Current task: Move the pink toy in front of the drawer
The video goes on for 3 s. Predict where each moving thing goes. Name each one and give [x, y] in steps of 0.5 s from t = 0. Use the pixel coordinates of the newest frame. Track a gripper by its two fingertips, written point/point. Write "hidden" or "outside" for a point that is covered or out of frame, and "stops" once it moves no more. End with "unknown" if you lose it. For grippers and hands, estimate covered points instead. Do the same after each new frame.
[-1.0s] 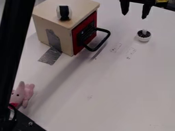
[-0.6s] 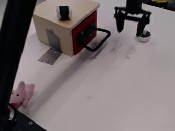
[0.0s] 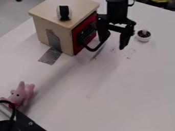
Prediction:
pink plush toy: [20, 96] [20, 96] [20, 96] [20, 96] [19, 96] [21, 94] [68, 74]
black robot gripper: [102, 43]/[121, 50] [59, 59]/[75, 70] [33, 71]/[48, 82] [16, 80]/[31, 91] [15, 87]/[26, 97] [19, 88]/[26, 96] [67, 69]/[74, 76]

